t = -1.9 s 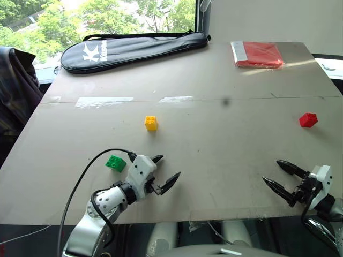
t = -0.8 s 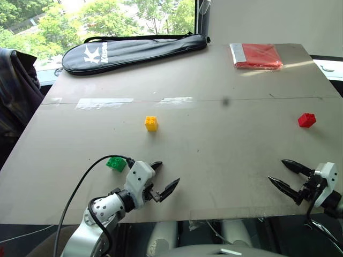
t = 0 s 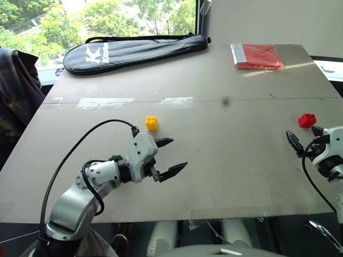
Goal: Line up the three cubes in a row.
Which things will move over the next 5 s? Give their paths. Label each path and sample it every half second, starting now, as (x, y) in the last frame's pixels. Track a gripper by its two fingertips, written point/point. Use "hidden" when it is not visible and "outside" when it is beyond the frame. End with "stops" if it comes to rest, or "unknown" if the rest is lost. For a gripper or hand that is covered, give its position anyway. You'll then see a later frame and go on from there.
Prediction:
red cube: (308, 120) (304, 119) (301, 117) (271, 134) (247, 150) (242, 151) stops
green cube: (116, 163) (115, 165) (114, 167) (113, 168) hidden hidden (116, 163) (116, 163) (117, 162) (157, 152) (209, 149)
left gripper: (174, 140)/(188, 162) (181, 132)/(194, 156) (188, 124)/(200, 151) (188, 130)/(198, 158) (184, 143)/(192, 172) (178, 148)/(187, 175) (132, 156)/(153, 171) (106, 159)/(131, 168) (111, 160)/(129, 164) (154, 150)/(165, 157) (208, 145)/(213, 156)
right gripper: (311, 126)/(286, 131) (309, 122)/(289, 127) (306, 117)/(292, 123) (275, 132)/(265, 140) (250, 145)/(244, 157) (243, 142)/(243, 162) (251, 135)/(253, 160) (254, 133)/(256, 160) (254, 133)/(256, 162) (262, 139)/(261, 167) (274, 149)/(268, 173)

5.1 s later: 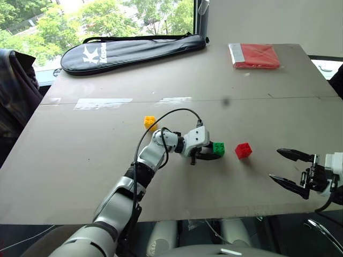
yellow cube: (151, 123) (151, 123) (151, 123) (151, 123) (157, 123) (171, 132) (185, 142) (189, 151) stops
left gripper: (218, 145)/(222, 156) (221, 145)/(223, 169) (174, 107)/(188, 125) (142, 120)/(162, 126) (152, 118)/(169, 123) (167, 129)/(180, 136) (183, 139)/(192, 149) (193, 143)/(193, 163) (193, 139)/(194, 160) (198, 132)/(198, 156) (215, 131)/(214, 155)
right gripper: (277, 150)/(269, 175) (278, 148)/(269, 172) (267, 127)/(259, 154) (263, 124)/(256, 150) (263, 124)/(256, 150) (263, 129)/(256, 154) (263, 135)/(257, 161) (267, 146)/(262, 173) (267, 144)/(262, 171) (263, 144)/(256, 171) (264, 144)/(256, 170)

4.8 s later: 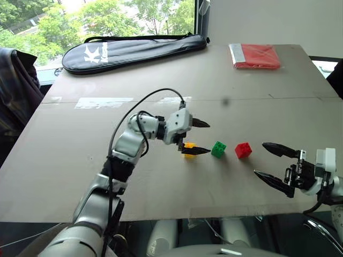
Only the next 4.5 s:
left gripper: (210, 126)/(211, 151) (222, 138)/(218, 161) (223, 145)/(221, 160) (220, 143)/(220, 156) (219, 145)/(220, 157) (219, 146)/(222, 158) (220, 142)/(222, 161) (214, 124)/(218, 148) (176, 130)/(186, 150) (148, 144)/(161, 160)
right gripper: (262, 144)/(254, 170) (268, 144)/(259, 170) (270, 145)/(261, 170) (271, 143)/(262, 169) (270, 143)/(260, 169) (267, 143)/(258, 168) (266, 142)/(257, 168) (266, 143)/(257, 168) (265, 144)/(256, 169) (265, 146)/(256, 170)

